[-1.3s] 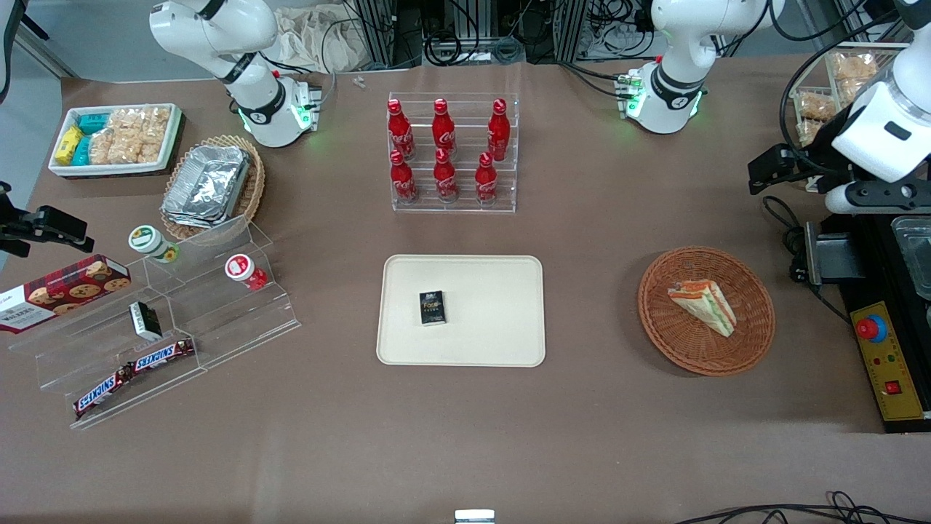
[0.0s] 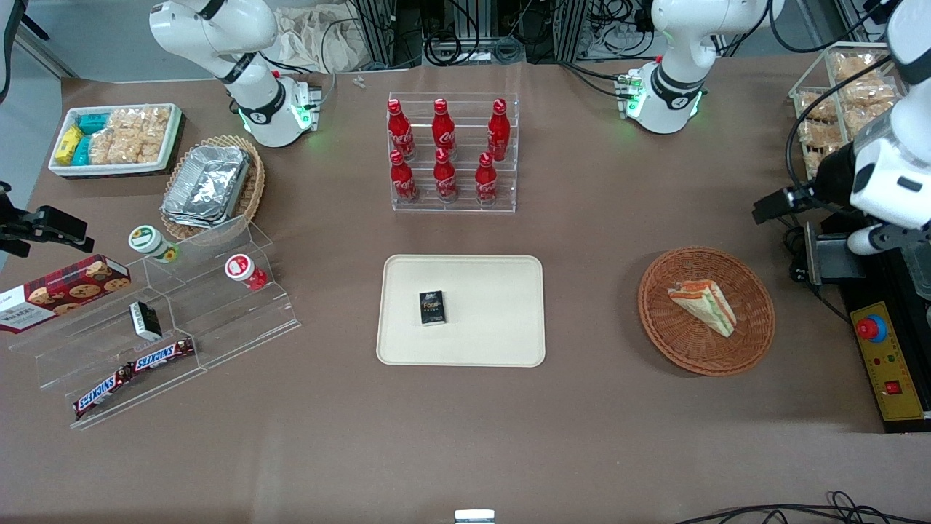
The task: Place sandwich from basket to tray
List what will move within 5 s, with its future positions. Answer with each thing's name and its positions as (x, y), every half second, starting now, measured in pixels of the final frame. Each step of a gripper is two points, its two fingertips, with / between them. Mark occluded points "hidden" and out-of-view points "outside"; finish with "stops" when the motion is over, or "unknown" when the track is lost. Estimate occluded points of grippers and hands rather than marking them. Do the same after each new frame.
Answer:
wrapped triangular sandwich: (706, 306) (706, 306) (706, 306) (706, 306) (706, 306) (706, 306) (708, 306) (713, 300) (697, 281) (637, 283) (577, 285)
gripper: (760, 226)/(812, 211) (747, 262)/(789, 241) (728, 284)/(761, 261) (709, 310)/(735, 284) (699, 314)/(723, 288) (697, 316)/(719, 290) (701, 312)/(709, 302) (714, 305)/(721, 298) (694, 275)/(701, 271) (615, 258)/(623, 256) (564, 268)/(572, 268)

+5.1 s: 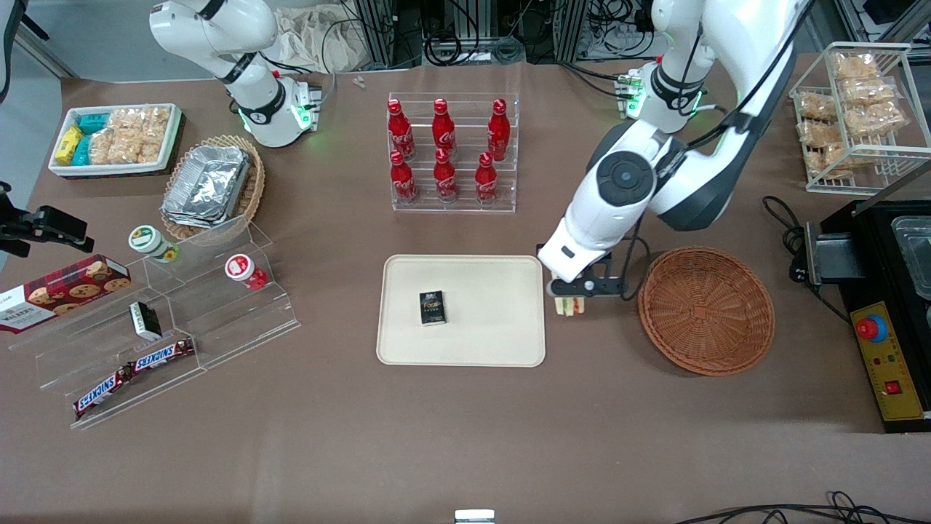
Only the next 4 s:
wrapped triangular sandwich: (569, 285) (542, 294) (527, 302) stops
gripper: (559, 271)/(567, 271) (524, 280)/(531, 280) (520, 291)/(527, 292) (516, 298)/(531, 299) (508, 300)/(545, 303) (524, 313)/(567, 307) (567, 306)/(614, 292) (668, 258)/(720, 246) (741, 215)/(798, 205)

